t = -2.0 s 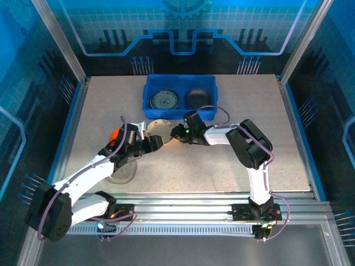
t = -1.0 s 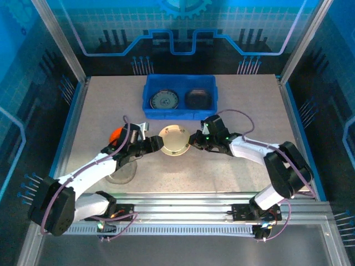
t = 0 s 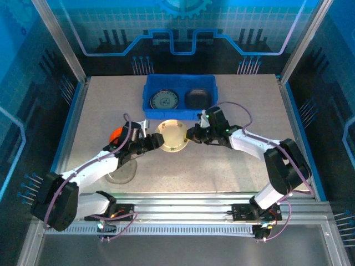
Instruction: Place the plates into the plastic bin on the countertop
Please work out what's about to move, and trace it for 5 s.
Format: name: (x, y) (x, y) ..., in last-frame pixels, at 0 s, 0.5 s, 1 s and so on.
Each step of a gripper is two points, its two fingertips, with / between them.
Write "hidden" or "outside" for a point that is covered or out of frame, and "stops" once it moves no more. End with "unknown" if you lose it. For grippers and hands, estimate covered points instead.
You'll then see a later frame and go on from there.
cream floral plate: (172, 136) (173, 102) (171, 92) (169, 93) (166, 94) (164, 96) (165, 99) stops
robot's left gripper: (156, 141)/(163, 139) (151, 143)/(165, 139) (151, 142)/(165, 138) (152, 141)/(165, 138) (151, 142)/(164, 139) (151, 142)/(164, 139) (151, 143)/(164, 139) (151, 142)/(165, 139) (151, 141)/(165, 138) (151, 141)/(165, 138) (147, 136)/(162, 133)
robot's right gripper: (185, 137)/(186, 137) (185, 100)/(186, 101) (184, 93)/(185, 93) (181, 97)/(181, 97) (177, 98)/(177, 98) (173, 99)/(175, 100) (174, 97)/(178, 101) (177, 97)/(181, 100) (178, 97)/(182, 100) stops

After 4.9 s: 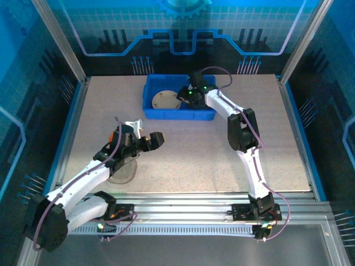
clear square plate: (120, 169) (120, 169) (120, 169) (120, 169) (120, 169) (120, 169) (122, 170) (133, 170) (156, 153) (166, 144) (169, 137)
robot's left gripper: (149, 140)/(163, 137) (138, 129)/(153, 123) (129, 132)/(142, 124) (128, 142)/(140, 134) (125, 145)/(137, 136) (125, 147)/(136, 138) (125, 148)/(136, 139) (125, 145)/(137, 137) (138, 145)/(150, 140) (149, 146)/(157, 144) (153, 143)/(156, 142)
robot's right gripper: (178, 98)/(182, 100) (187, 87)/(192, 89) (157, 135)/(161, 135) (140, 154)/(145, 154) (136, 162)/(141, 161) (134, 163)/(138, 163) (135, 165)/(137, 165) (147, 166)/(147, 166) (173, 150)/(173, 150) (183, 144)/(183, 144) (184, 146)/(184, 146)

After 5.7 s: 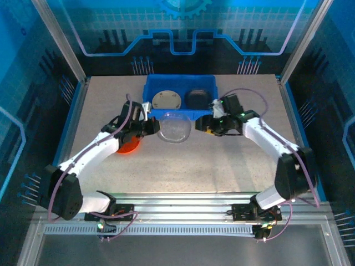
clear square plate: (174, 127) (183, 112) (192, 97) (197, 92) (199, 95) (198, 98) stops
robot's left gripper: (159, 126)/(159, 126) (169, 98)/(170, 98) (178, 94)/(178, 93) (186, 92)/(186, 92) (185, 95)/(185, 95) (183, 95)/(190, 92) (177, 96)/(187, 93) (155, 110)/(168, 104) (148, 112)/(161, 106) (150, 112)/(162, 105) (150, 117)/(163, 111)
robot's right gripper: (195, 128)/(205, 131) (211, 119)/(221, 124) (214, 118)/(223, 124) (214, 122)/(223, 128) (214, 122)/(222, 128) (213, 122)/(221, 128) (207, 124)/(216, 128) (180, 135)/(187, 136) (151, 136)/(155, 137) (140, 138)/(145, 139) (138, 139)/(143, 140)

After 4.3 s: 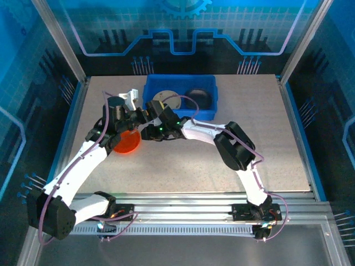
orange plate: (124, 140) (124, 140) (124, 140) (127, 141) (139, 148) (153, 144) (169, 132) (168, 119) (167, 106) (165, 93) (166, 93)
robot's left gripper: (150, 112)/(162, 105) (150, 116)/(163, 110) (147, 117)/(159, 110) (142, 120)/(154, 113) (141, 121)/(154, 114) (141, 122)/(154, 116) (152, 129)/(158, 127) (158, 128)/(158, 127) (150, 128)/(162, 121) (146, 130)/(158, 124) (144, 130)/(156, 123)
robot's right gripper: (142, 138)/(146, 139) (139, 140)/(144, 141) (135, 138)/(140, 139) (137, 138)/(139, 139) (145, 144)/(145, 144) (177, 140)/(178, 140) (184, 133)/(184, 133) (185, 131)/(185, 131) (184, 105)/(185, 106) (178, 95)/(178, 95) (177, 96)/(178, 96)

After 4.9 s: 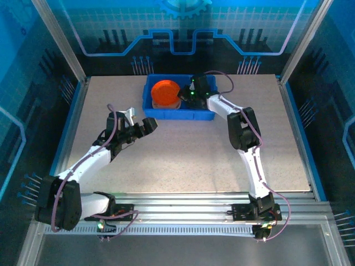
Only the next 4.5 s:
orange plate: (165, 93) (167, 95) (166, 96) (166, 100) stops
robot's left gripper: (144, 129)/(156, 123) (144, 130)/(156, 124) (144, 130)/(156, 124) (144, 128)/(156, 122) (138, 128)/(151, 122) (135, 129)/(151, 126) (128, 127)/(147, 126) (107, 126)/(126, 122) (110, 129)/(128, 126) (111, 124)/(130, 122)
robot's right gripper: (178, 96)/(178, 96) (178, 98)/(179, 98) (174, 95)/(179, 97) (178, 99)/(184, 101) (183, 103)/(189, 105) (205, 125)/(222, 125) (227, 135)/(248, 134) (227, 132)/(248, 130) (234, 127)/(253, 126) (230, 125)/(249, 123)

